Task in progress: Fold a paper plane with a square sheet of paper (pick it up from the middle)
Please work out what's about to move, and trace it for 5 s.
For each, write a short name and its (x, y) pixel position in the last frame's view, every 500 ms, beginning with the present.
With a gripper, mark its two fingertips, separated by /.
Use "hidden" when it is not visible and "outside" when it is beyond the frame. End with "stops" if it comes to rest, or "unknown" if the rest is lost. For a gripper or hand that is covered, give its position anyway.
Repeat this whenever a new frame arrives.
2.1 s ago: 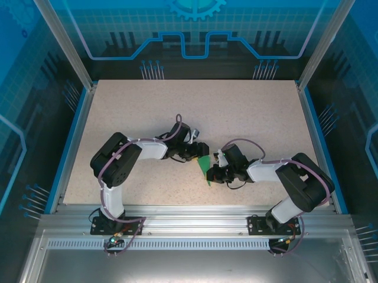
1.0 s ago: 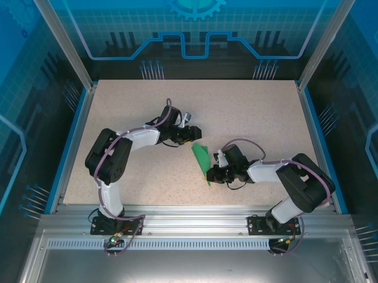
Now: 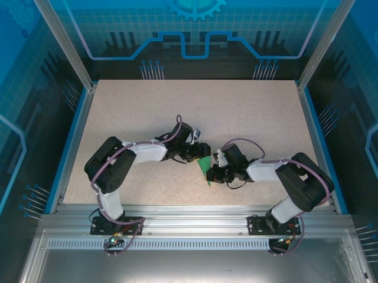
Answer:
robot's left gripper: (202, 157)/(211, 154) (201, 160)/(210, 157) (201, 160)/(209, 157) (201, 160)/(209, 157) (201, 160)/(209, 157) (200, 160)/(209, 157) (194, 150)/(202, 146) (188, 139)/(197, 135) (188, 158)/(199, 154) (193, 167)/(202, 164) (195, 168)/(196, 168)
robot's right gripper: (206, 179)/(207, 179) (208, 178)/(209, 179) (205, 178)/(206, 178) (209, 187)/(211, 187) (204, 176)/(207, 176) (205, 179)/(207, 179) (205, 179)/(207, 179) (206, 180)/(210, 181) (221, 158)/(238, 161) (227, 167)/(243, 172) (226, 169)/(240, 174)

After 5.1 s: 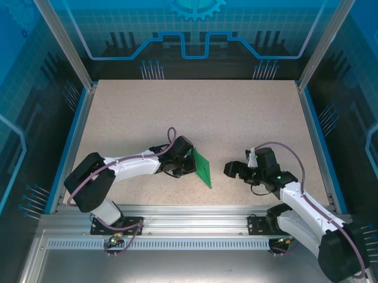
green paper plane: (202, 166) (199, 166) (199, 166) (198, 166) (198, 166) (197, 166) (198, 164) (200, 158) (200, 155) stops
robot's left gripper: (193, 170)/(194, 169) (190, 169)/(190, 169) (189, 169)/(190, 169) (189, 169)/(190, 169) (189, 169)/(190, 169) (189, 170)/(189, 169) (187, 170)/(190, 169) (173, 167)/(181, 164) (166, 170)/(173, 166) stops
robot's right gripper: (225, 169)/(239, 175) (207, 172)/(219, 173) (196, 169)/(206, 169) (195, 172)/(203, 172) (198, 173)/(204, 172) (198, 173)/(201, 173) (199, 173)/(199, 173) (206, 164)/(207, 164) (203, 162)/(205, 162) (202, 163)/(204, 163) (199, 154)/(208, 153)

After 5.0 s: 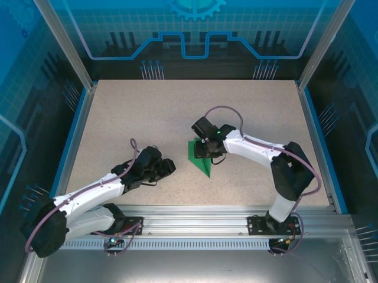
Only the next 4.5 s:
robot's left gripper: (165, 171)/(173, 167) (162, 171)/(172, 166) (159, 165)/(173, 160) (140, 157)/(158, 151) (128, 159)/(149, 154) (113, 153)/(135, 146) (107, 146)/(128, 140) (121, 134)/(142, 133) stops
robot's right gripper: (199, 154)/(208, 154) (206, 150)/(221, 148) (243, 141)/(265, 146) (255, 141)/(277, 145) (249, 133)/(269, 133) (244, 136)/(264, 133) stops

